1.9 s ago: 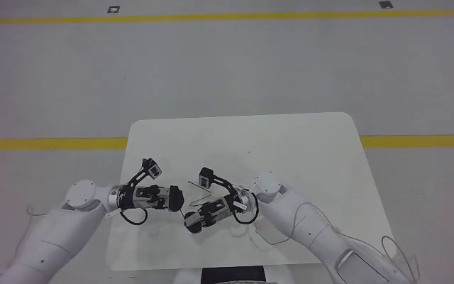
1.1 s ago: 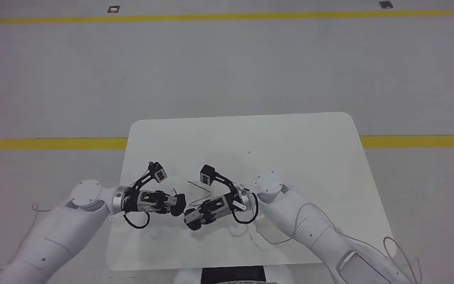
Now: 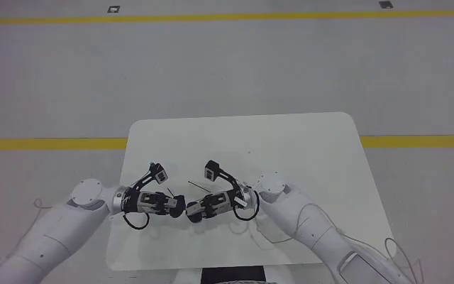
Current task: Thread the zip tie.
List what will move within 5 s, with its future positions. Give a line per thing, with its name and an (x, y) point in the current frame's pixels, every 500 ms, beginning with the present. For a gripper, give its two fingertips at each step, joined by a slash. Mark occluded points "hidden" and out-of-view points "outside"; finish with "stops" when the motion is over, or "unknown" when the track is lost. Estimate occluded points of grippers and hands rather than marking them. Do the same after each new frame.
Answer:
black zip tie: (177, 200) (175, 200) (173, 193) (173, 191) (175, 185) (152, 172) (152, 172) (152, 172) (150, 171) (142, 169) (138, 168)
robot's left gripper: (185, 206)/(185, 206) (182, 202)/(182, 202) (182, 193)/(182, 193) (182, 191)/(182, 191) (183, 184)/(183, 184) (161, 170)/(161, 170) (161, 170)/(161, 170) (161, 170)/(161, 170) (161, 170)/(161, 170) (149, 166)/(148, 166) (145, 165)/(145, 165)
robot's right gripper: (186, 213)/(186, 214) (186, 207)/(187, 216) (194, 195)/(195, 214) (198, 191)/(196, 209) (198, 191)/(196, 209) (198, 191)/(196, 209) (198, 191)/(196, 209) (183, 189)/(205, 193) (183, 204)/(213, 198) (183, 204)/(213, 198) (181, 208)/(215, 193)

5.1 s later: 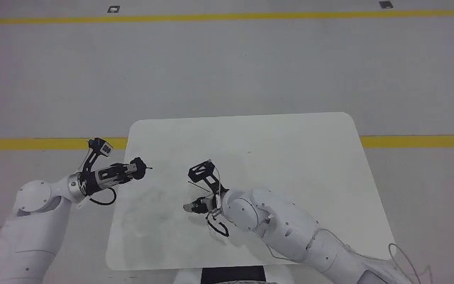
robot's right gripper: (182, 210)/(216, 190) (181, 216)/(214, 189) (179, 223)/(206, 190) (180, 221)/(206, 188) (178, 215)/(205, 183) (185, 206)/(203, 185) (194, 197)/(201, 188) (195, 194)/(201, 187) (195, 193)/(201, 186) (196, 191)/(201, 186) (198, 188)/(198, 188)

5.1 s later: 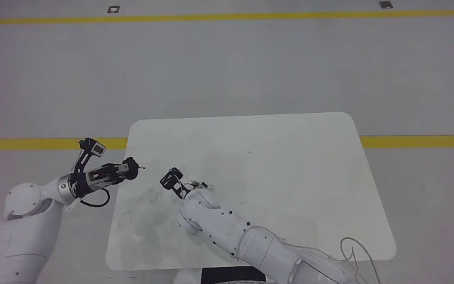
black zip tie: (129, 168) (129, 168) (129, 168) (130, 168) (131, 168) (136, 169) (144, 169) (146, 169) (149, 170) stops
black zip tie: (194, 187) hidden hidden hidden hidden (171, 164) stops
robot's left gripper: (138, 165)/(138, 165) (138, 165)/(138, 165) (138, 165)/(138, 165) (138, 165)/(138, 165) (138, 165)/(138, 165) (146, 166)/(146, 166) (153, 165)/(153, 165) (153, 165)/(153, 165) (159, 168)/(159, 168) stops
robot's right gripper: (196, 189)/(197, 189) (194, 190)/(195, 190) (192, 189)/(192, 188) (175, 167)/(175, 167) (169, 166)/(169, 166) (172, 161)/(173, 161) (167, 160)/(167, 160) stops

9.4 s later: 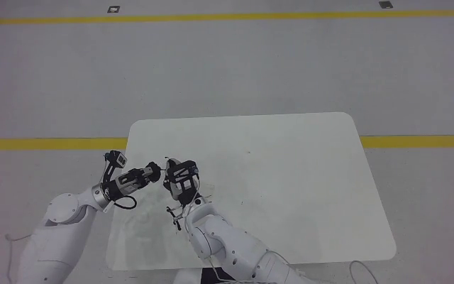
black zip tie: (168, 163) (167, 164) (166, 166) (165, 165) (163, 163) (162, 162) (160, 160) (158, 157) (156, 155) (157, 156) (162, 155)
robot's left gripper: (159, 168)/(159, 168) (159, 168)/(159, 168) (159, 168)/(159, 168) (159, 168)/(159, 168) (159, 168)/(159, 168) (159, 168)/(159, 168) (150, 162)/(150, 162) (155, 159)/(155, 159) (156, 159)/(156, 158) (158, 163)/(158, 163) (159, 161)/(159, 161)
robot's right gripper: (167, 161)/(168, 161) (164, 164)/(165, 164) (165, 164)/(165, 164) (165, 167)/(165, 167) (164, 168)/(189, 160) (161, 178)/(201, 164) (165, 189)/(207, 160) (162, 188)/(201, 156) (158, 187)/(192, 153) (160, 171)/(175, 156) (159, 170)/(170, 158)

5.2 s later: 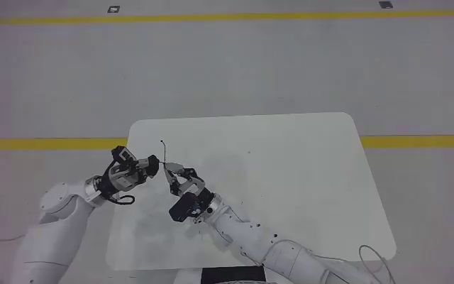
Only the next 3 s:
black zip tie: (150, 164) (150, 164) (149, 163) (147, 163) (143, 161) (139, 161) (140, 165)
black zip tie: (165, 153) (165, 157) (170, 160) (174, 159) (162, 161) (155, 163) (156, 168)
robot's left gripper: (159, 161)/(159, 161) (159, 160)/(158, 160) (157, 159)/(157, 159) (155, 159)/(154, 159) (147, 159)/(146, 159) (145, 162)/(144, 162) (137, 164)/(137, 164)
robot's right gripper: (163, 165)/(166, 163) (166, 163)/(167, 163) (174, 159)/(174, 159) (179, 158)/(179, 158) (187, 158)/(197, 149) (192, 167)/(227, 140) (208, 157)/(251, 132)

